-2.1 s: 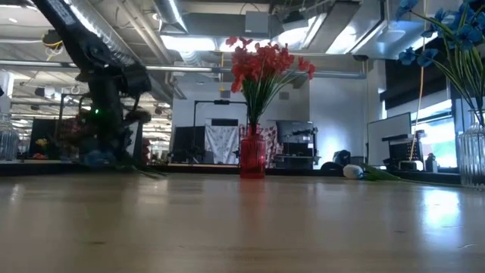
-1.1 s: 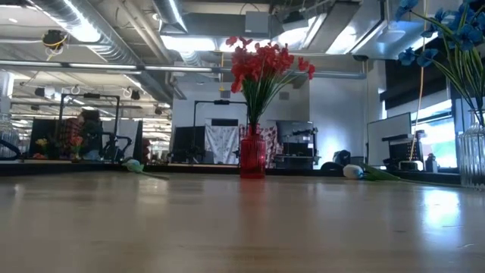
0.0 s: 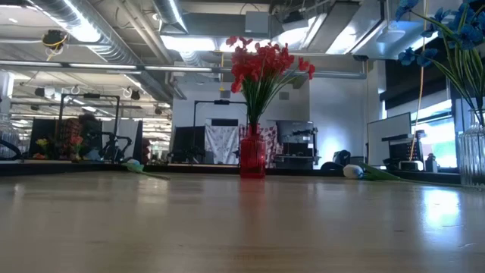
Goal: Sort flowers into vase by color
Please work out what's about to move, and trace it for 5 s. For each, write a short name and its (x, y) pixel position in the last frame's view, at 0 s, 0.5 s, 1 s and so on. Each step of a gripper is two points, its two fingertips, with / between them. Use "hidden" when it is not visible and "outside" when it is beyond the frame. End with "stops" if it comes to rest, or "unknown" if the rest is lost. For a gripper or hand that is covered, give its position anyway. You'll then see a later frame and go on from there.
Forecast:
clear ribbed glass vase: (475, 153) (475, 153) (475, 153) (475, 153) (475, 153) (475, 153) (475, 153) (475, 153) (475, 153) (460, 152) (474, 152)
blue flower bunch: hidden hidden hidden hidden hidden hidden (428, 11) (432, 29) (430, 32) (418, 39) (424, 40)
robot's right gripper: outside outside outside outside outside outside (427, 7)/(427, 7) (407, 49)/(407, 50) (409, 53)/(409, 53) (392, 63)/(392, 63) (393, 54)/(395, 63)

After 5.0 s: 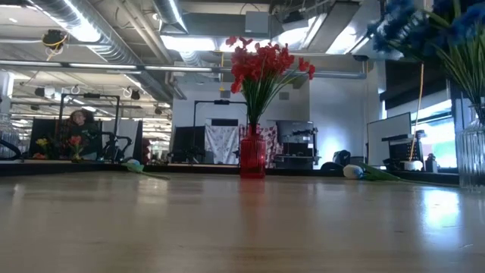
clear ribbed glass vase: (474, 152) (474, 152) (473, 152) (473, 152) (479, 154) (479, 154) (478, 153) (482, 158) (483, 159) (474, 156) (464, 154)
blue flower bunch: (453, 52) (454, 51) (458, 50) (458, 51) (463, 44) (465, 42) (466, 42) (466, 33) (463, 33) (459, 39) (454, 45)
blue flower bunch: (424, 40) (423, 43) (438, 39) (440, 38) (445, 32) (457, 32) (460, 32) (458, 26) (451, 27) (449, 32) (447, 37)
robot's right gripper: (393, 54)/(395, 63) (391, 57)/(391, 60) (398, 33)/(398, 33) (408, 35)/(408, 35) (416, 22)/(416, 23) (443, 6)/(443, 6) (435, 1)/(434, 1) (456, 16)/(453, 17) (474, 50)/(453, 60) (478, 79)/(456, 88) (432, 74)/(418, 80)

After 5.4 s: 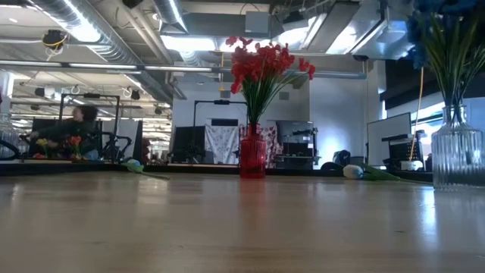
blue flower bunch: (446, 42) (450, 43) stops
robot's left gripper: outside outside outside outside outside outside outside outside outside outside (124, 6)/outside
robot's right gripper: (447, 73)/(432, 83) (462, 63)/(451, 72) (483, 45)/(474, 59) (476, 3)/(468, 22) (445, 43)/(444, 54) outside/(482, 31) outside outside (483, 77)/(467, 90) (481, 57)/(466, 75) (464, 77)/(456, 91)

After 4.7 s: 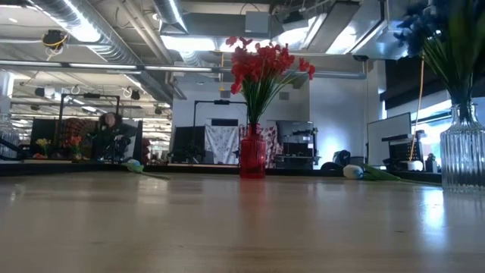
blue flower bunch: hidden hidden hidden hidden hidden hidden hidden (149, 19) (249, 9) (262, 4) hidden
robot's left gripper: outside (120, 16)/outside outside outside outside outside outside outside outside outside outside
robot's right gripper: (462, 82)/(453, 95) outside/(474, 65) (477, 6)/(470, 24) outside/(462, 10) outside/(462, 11) outside/(456, 12) outside outside outside outside outside

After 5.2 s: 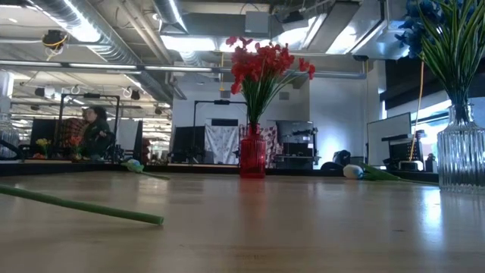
blue flower bunch: hidden hidden hidden hidden hidden hidden hidden hidden (455, 13) (456, 17) (451, 23)
robot's right gripper: outside outside outside outside outside outside outside outside outside outside (426, 8)/(426, 8)

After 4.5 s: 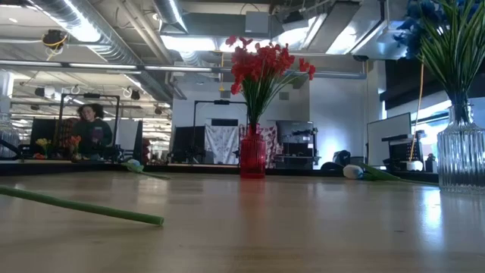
clear ribbed glass vase: (462, 152) (462, 152) (451, 151) (443, 151) (436, 150) (428, 150) (443, 151) (435, 150) stops
blue flower bunch: (446, 51) (440, 46) (434, 46) (427, 46) (421, 46) (414, 46) stops
blue flower bunch: (450, 46) (443, 42) (440, 42) (433, 42) (427, 42) (421, 42) stops
blue flower bunch: (455, 42) (449, 40) (445, 39) (439, 39) (433, 39) (427, 39) (433, 39) (427, 39) stops
blue flower bunch: (456, 17) (451, 23) (448, 27) (444, 29) (439, 31) (435, 33) (437, 36) (431, 36) stops
robot's left gripper: outside outside outside outside outside outside outside outside (199, 78)/(219, 74) (145, 129)/(164, 131) (125, 157)/(141, 156)
robot's right gripper: outside (426, 8)/(426, 8) (429, 8)/(429, 8) outside outside (415, 30)/(415, 31) (410, 56)/(405, 61) (413, 57)/(398, 68) (441, 18)/(417, 44) outside/(432, 14) outside/(419, 17)

